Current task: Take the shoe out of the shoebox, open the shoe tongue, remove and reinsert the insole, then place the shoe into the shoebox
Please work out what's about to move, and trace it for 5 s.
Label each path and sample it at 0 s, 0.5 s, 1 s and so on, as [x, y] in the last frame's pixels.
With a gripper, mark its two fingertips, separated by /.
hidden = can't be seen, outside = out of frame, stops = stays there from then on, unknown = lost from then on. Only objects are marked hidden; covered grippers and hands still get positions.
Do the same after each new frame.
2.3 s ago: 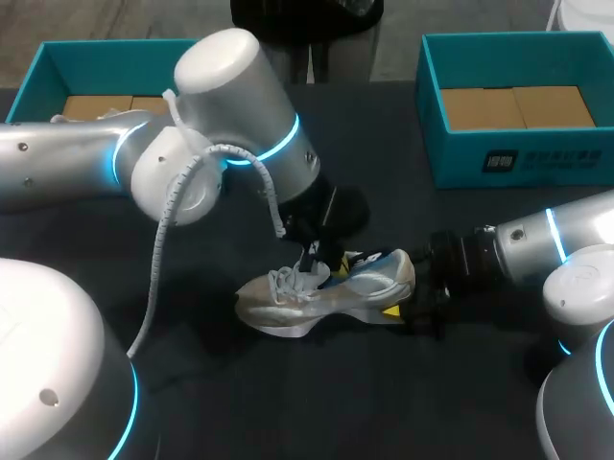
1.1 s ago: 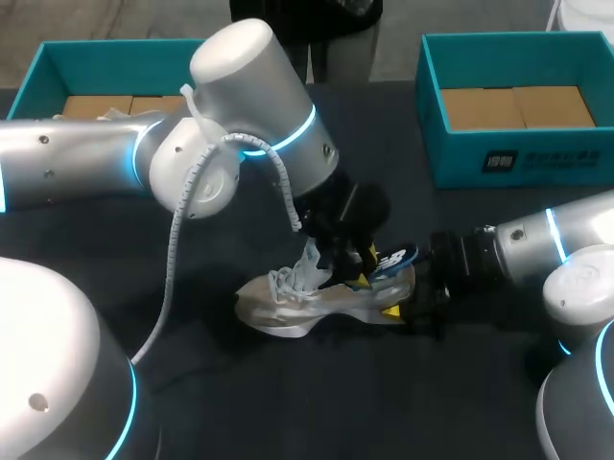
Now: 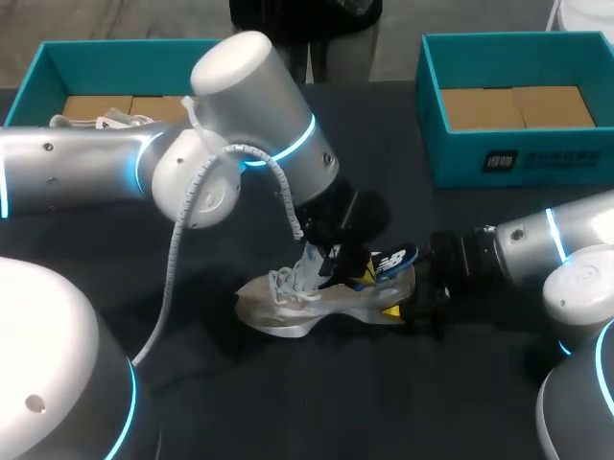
robot's left gripper: [369, 280]/[368, 282] [369, 281]/[369, 282] [357, 275]/[356, 276] [338, 262]/[337, 263] [319, 260]/[319, 261] [322, 269]/[322, 270] [340, 264]/[340, 265] [357, 279]/[357, 279] [372, 282]/[373, 287] [366, 256]/[369, 303] [371, 253]/[376, 306]

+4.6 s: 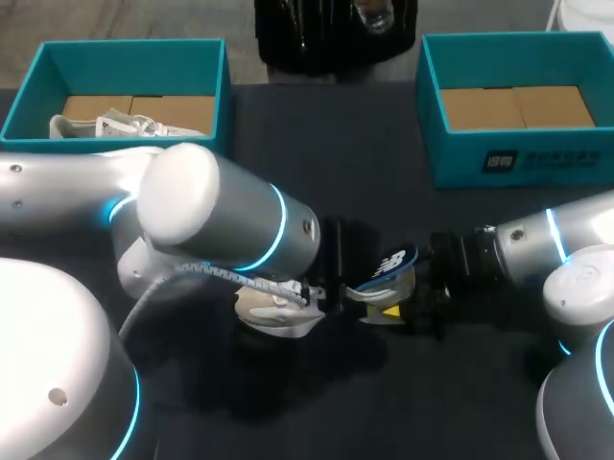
robot's left gripper: [366, 254]/[370, 306] [372, 253]/[377, 307] [372, 254]/[378, 309] [371, 245]/[380, 300] [368, 241]/[380, 295] [367, 241]/[379, 285] [368, 243]/[381, 284] [366, 244]/[383, 285] [371, 250]/[381, 274] [373, 260]/[377, 268] [379, 265]/[380, 268]

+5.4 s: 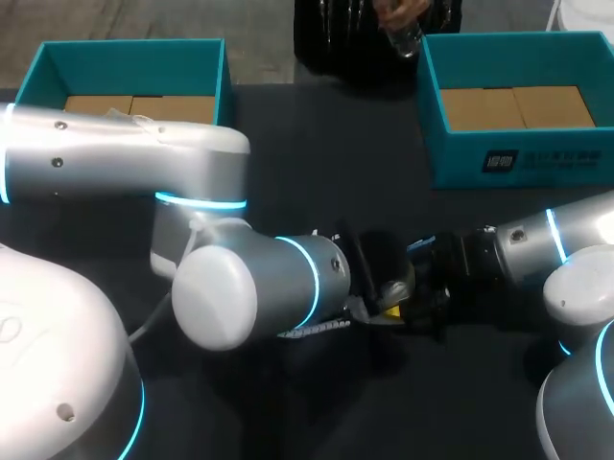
blue and black insole: [365, 267] [389, 249] [411, 231] [419, 218] [417, 216] [439, 196] [455, 168] [469, 139] [478, 115] [459, 98] [419, 102]
robot's left gripper: [389, 258]/[390, 260] [413, 236]/[414, 239] [444, 215]/[445, 218] [450, 200]/[451, 203] [447, 199]/[448, 202] [470, 172]/[471, 175] [488, 135]/[490, 138] [495, 96]/[496, 98] [502, 69]/[504, 70] [480, 61]/[481, 62] [432, 45]/[432, 46]

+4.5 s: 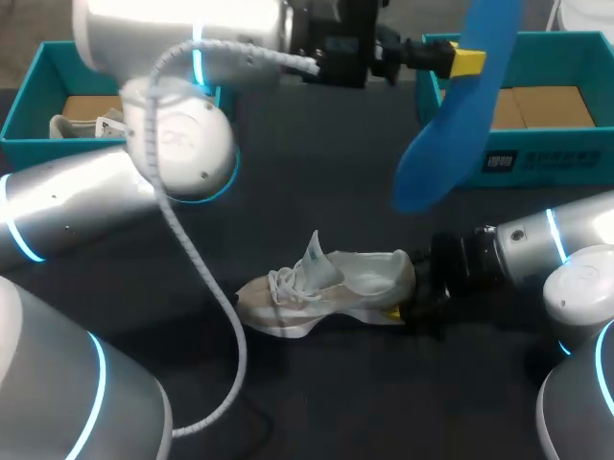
blue and black insole: [459, 98] [419, 102] [380, 106] [359, 116] [362, 134] [359, 153] [356, 172] [355, 178] stops
robot's left gripper: [480, 61]/[481, 62] [432, 45]/[432, 46] [371, 43]/[370, 44] [355, 53]/[354, 53] [365, 72]/[365, 70] [348, 83]/[347, 81] [356, 106]/[355, 104] stops
robot's right gripper: [382, 312]/[379, 275] [382, 312]/[379, 275] [382, 312]/[379, 275] [382, 312]/[379, 275] [382, 312]/[379, 275] [382, 312]/[379, 275] [382, 312]/[379, 275] [382, 314]/[379, 273] [389, 309]/[388, 266] [404, 304]/[404, 261] [414, 289]/[414, 247]

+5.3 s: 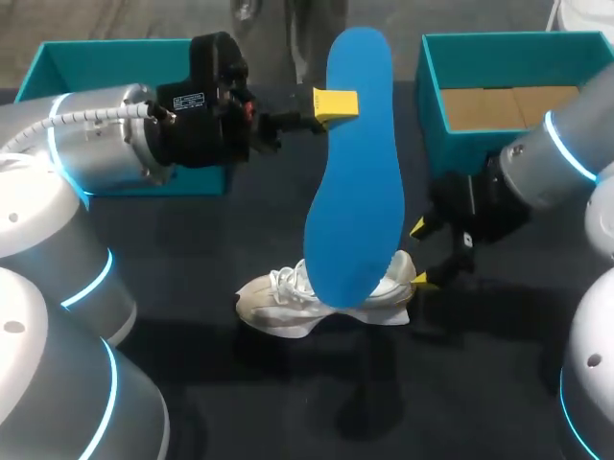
robot's right gripper: [417, 283]/[416, 240] [414, 278]/[413, 236] [415, 276]/[411, 233] [405, 274]/[401, 232] [403, 275]/[400, 233] [402, 275]/[399, 233] [402, 275]/[399, 233] [395, 265]/[393, 223] [376, 266]/[373, 225] [358, 277]/[356, 240] [355, 279]/[354, 261]

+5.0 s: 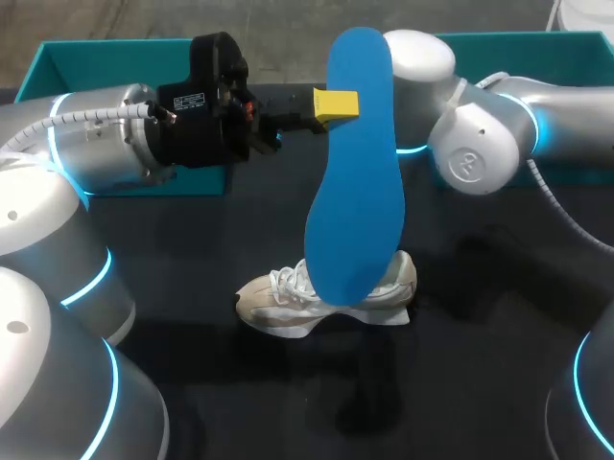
white and beige sneaker: [327, 292] [324, 292] [327, 267] [332, 262] [337, 248] [348, 237] [345, 236] [338, 245] [333, 258] [331, 264] [330, 265]
robot's right gripper: [355, 280]/[355, 259] [354, 277]/[354, 276] [359, 258]/[360, 257] [364, 260]/[365, 259] [370, 248]/[372, 247] [378, 252]/[380, 252] [368, 258]/[370, 259] [360, 267]/[362, 268] [355, 280]/[356, 280] [344, 284]/[359, 286] [326, 261]/[369, 272]

